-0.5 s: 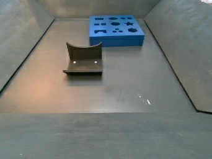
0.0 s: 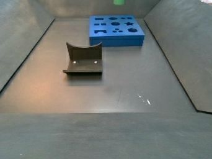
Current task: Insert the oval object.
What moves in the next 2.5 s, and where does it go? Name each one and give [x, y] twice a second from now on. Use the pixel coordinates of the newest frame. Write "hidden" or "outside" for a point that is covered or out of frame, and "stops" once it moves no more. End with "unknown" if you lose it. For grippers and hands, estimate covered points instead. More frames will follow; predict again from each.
green oval peg: [119, 2] [116, 6] [113, 9] [114, 9] stops

